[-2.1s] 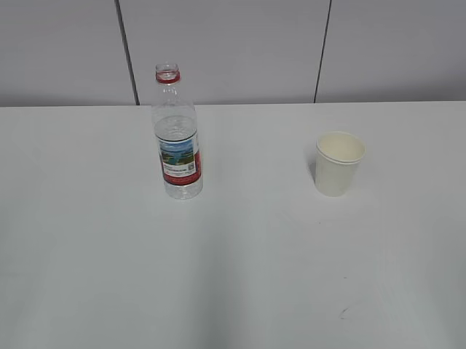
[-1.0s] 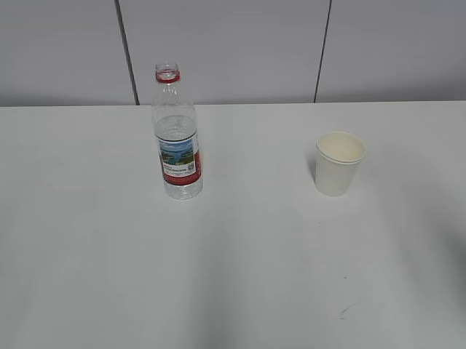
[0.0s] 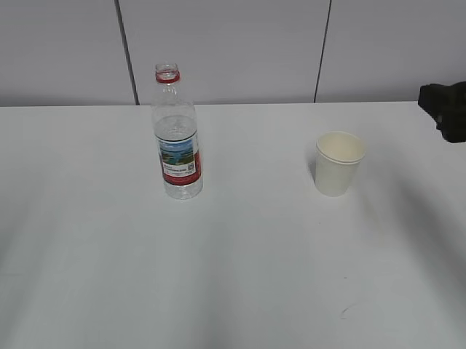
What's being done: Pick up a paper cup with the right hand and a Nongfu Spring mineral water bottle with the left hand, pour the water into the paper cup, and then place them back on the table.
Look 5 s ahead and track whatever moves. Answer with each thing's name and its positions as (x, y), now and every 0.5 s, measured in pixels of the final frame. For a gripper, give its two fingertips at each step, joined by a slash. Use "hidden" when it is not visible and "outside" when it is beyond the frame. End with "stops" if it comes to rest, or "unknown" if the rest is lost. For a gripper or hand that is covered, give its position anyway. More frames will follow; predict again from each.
robot's left gripper: outside outside outside/(4, 148) (20, 163)/(37, 168) (26, 157)/(68, 172) (29, 161)/(69, 175) (32, 162)/(70, 176) (35, 163)/(72, 176) (34, 163)/(72, 176) (34, 163)/(71, 176) (51, 168)/(86, 184)
robot's right gripper: (427, 95)/outside (429, 76)/outside (401, 93)/(447, 88) (386, 111)/(430, 105) (373, 127)/(414, 120) (349, 163)/(386, 155) (346, 176)/(382, 169) (335, 170)/(371, 163) (321, 169)/(354, 164) (314, 166)/(344, 161) (315, 165)/(341, 161)

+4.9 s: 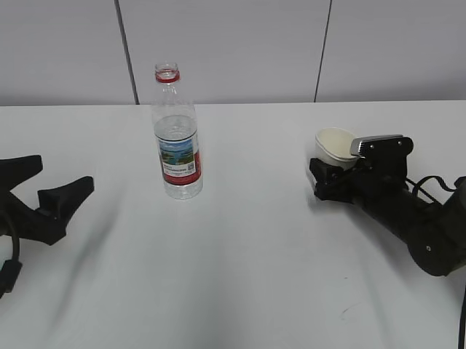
clear water bottle with red label: (177, 137) (177, 137) (177, 137) (176, 137) (176, 132) (175, 126) (174, 119) (169, 113) (163, 112) (159, 111) (158, 106)
white paper cup: (336, 160) (331, 162) (331, 162) (331, 162) (316, 168) (294, 176) (272, 184) (253, 180) (244, 175) (239, 175) (239, 178)
robot's left gripper: (44, 167)/(80, 182) (113, 163)/(143, 179) (155, 155)/(182, 168) (175, 140)/(202, 151) (179, 141)/(198, 149) (180, 139)/(198, 148) (171, 123)/(189, 139) (164, 108)/(179, 130) (163, 104)/(174, 130) (155, 98)/(162, 125) (154, 88)/(160, 115)
robot's right gripper: (315, 166)/(341, 161) (311, 167)/(336, 162) (311, 167)/(336, 162) (311, 167)/(336, 162) (307, 169)/(332, 163) (275, 191)/(295, 178) (253, 196)/(270, 180) (235, 194)/(251, 177) (225, 183)/(239, 166) (223, 189)/(236, 172) (223, 191)/(236, 173)

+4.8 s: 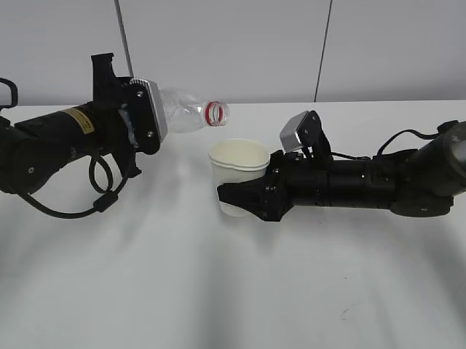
robot's left gripper: (154, 92)/(160, 119) (155, 84)/(160, 111) (155, 79)/(160, 106) (157, 79)/(159, 105) stops

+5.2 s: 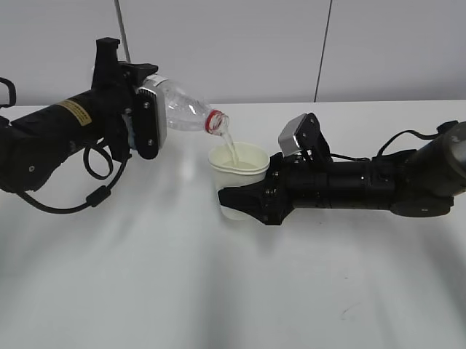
clear water bottle with red label: (157, 100) (159, 98) (151, 92) (145, 95) (141, 101) (145, 109) (147, 112) stops
white paper cup: (239, 181) (239, 179) (243, 166) (250, 158) (256, 155) (266, 149) (289, 135) (302, 148) (306, 152) (309, 155) (311, 158)
robot's left gripper: (154, 74)/(156, 101) (155, 74)/(159, 101) (146, 75)/(159, 101) (135, 86)/(159, 97) (139, 108)/(163, 109) (146, 119)/(169, 122) stops
robot's right gripper: (224, 193)/(236, 175) (224, 193)/(236, 175) (226, 176)/(242, 160) (228, 169)/(244, 154) (235, 166)/(253, 152) (249, 157)/(270, 146) (271, 142)/(295, 136) (284, 155)/(309, 151) (284, 156)/(311, 151) (286, 158)/(314, 153) (291, 164)/(320, 158)

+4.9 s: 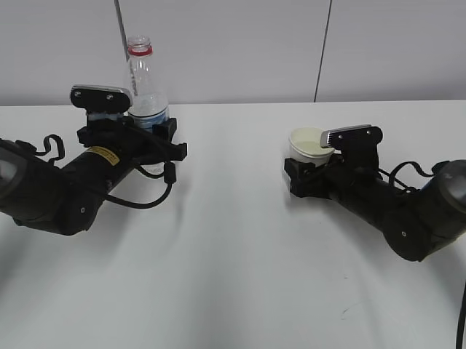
clear water bottle with red label: (149, 111) (149, 111) (149, 111) (149, 111) (149, 111) (148, 114) (145, 121) (143, 126) (142, 127) stops
white paper cup: (311, 158) (312, 159) (313, 162) (314, 165) stops
robot's left gripper: (149, 121)/(171, 124) (149, 121)/(172, 124) (149, 121)/(172, 124) (149, 121)/(172, 124) (149, 121)/(172, 124) (150, 121)/(172, 124) (151, 127)/(173, 131) (143, 136)/(166, 138) (139, 139)/(170, 142) (129, 130)/(162, 133) (110, 138)/(146, 141)
robot's right gripper: (290, 165)/(319, 159) (291, 162)/(320, 156) (294, 167)/(324, 162) (294, 168)/(324, 162) (296, 171)/(327, 165) (303, 185)/(335, 179) (318, 191)/(353, 184) (324, 188)/(359, 181) (330, 188)/(365, 181) (334, 186)/(370, 178) (336, 191)/(372, 184)

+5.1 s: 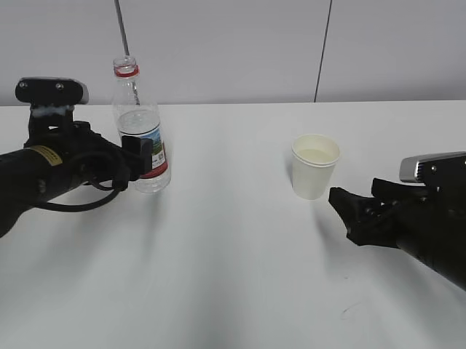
robot's left gripper: (108, 143)/(144, 147) (83, 192)/(121, 196) (46, 219)/(87, 226) (24, 207)/(69, 213) outside outside outside stops
robot's right gripper: (335, 194)/(371, 188) (343, 206)/(380, 203) (384, 156)/(428, 158) (372, 171)/(416, 168) (364, 167)/(406, 161) (372, 167)/(415, 160) (372, 168)/(415, 159) (368, 168)/(410, 157) (366, 169)/(406, 154) (409, 174)/(455, 160) (432, 233)/outside

